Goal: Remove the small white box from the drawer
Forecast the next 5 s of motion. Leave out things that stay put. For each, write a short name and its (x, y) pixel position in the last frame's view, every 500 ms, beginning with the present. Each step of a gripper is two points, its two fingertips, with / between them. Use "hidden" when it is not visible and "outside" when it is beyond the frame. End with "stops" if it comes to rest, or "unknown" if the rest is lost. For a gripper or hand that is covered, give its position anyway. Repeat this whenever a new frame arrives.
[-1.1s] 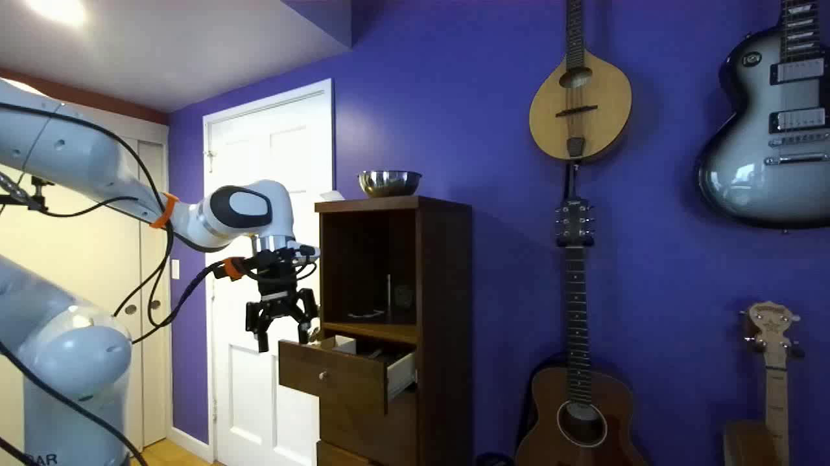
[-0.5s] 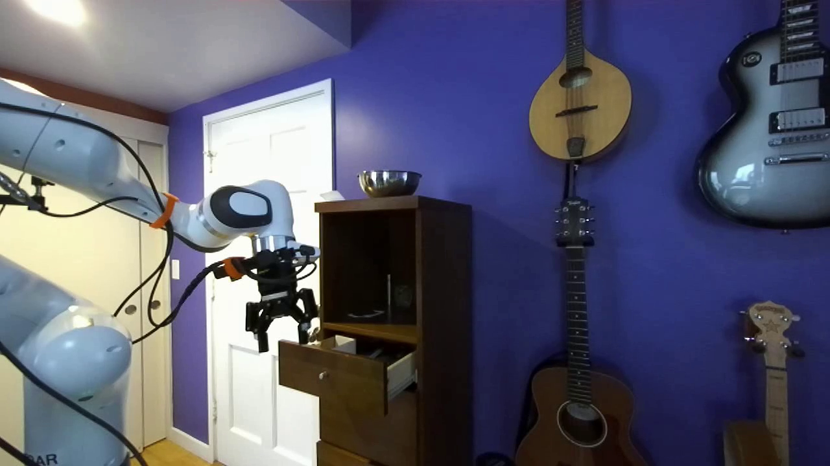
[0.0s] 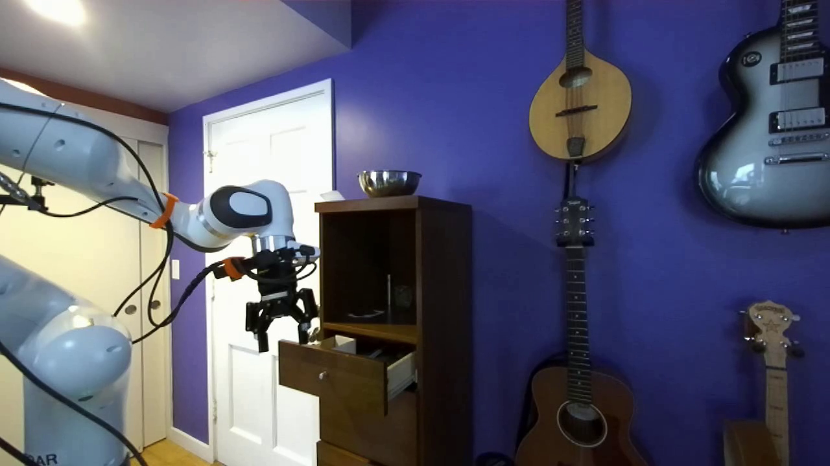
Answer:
gripper: (305, 343)/(268, 351) (320, 320)/(289, 330) (330, 305)/(306, 312) (330, 329)/(307, 327) (333, 335)/(311, 333) (340, 352)/(325, 349) (339, 356)/(335, 355) (338, 356)/(338, 355) (342, 357)/(341, 357) (342, 353)/(341, 352) (343, 345)/(342, 345)

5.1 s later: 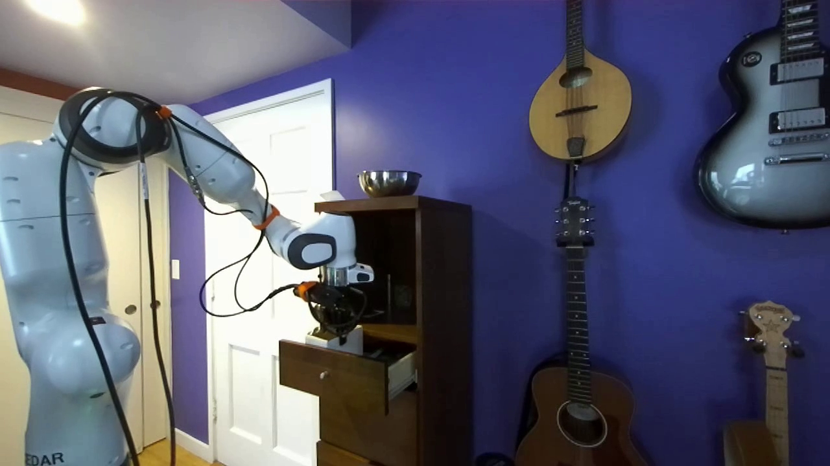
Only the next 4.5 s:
small white box: (335, 344) (338, 330) (345, 312) (355, 306) (364, 300) (370, 301) (374, 307) stops
gripper: (343, 344)/(342, 343) (346, 329)/(345, 328) (352, 308)/(351, 307) (354, 296)/(353, 296) (370, 293)/(370, 293) (375, 292)/(374, 292) (378, 293)/(375, 292) (386, 292)/(371, 288) (373, 299)/(351, 290) (336, 311)/(309, 298)

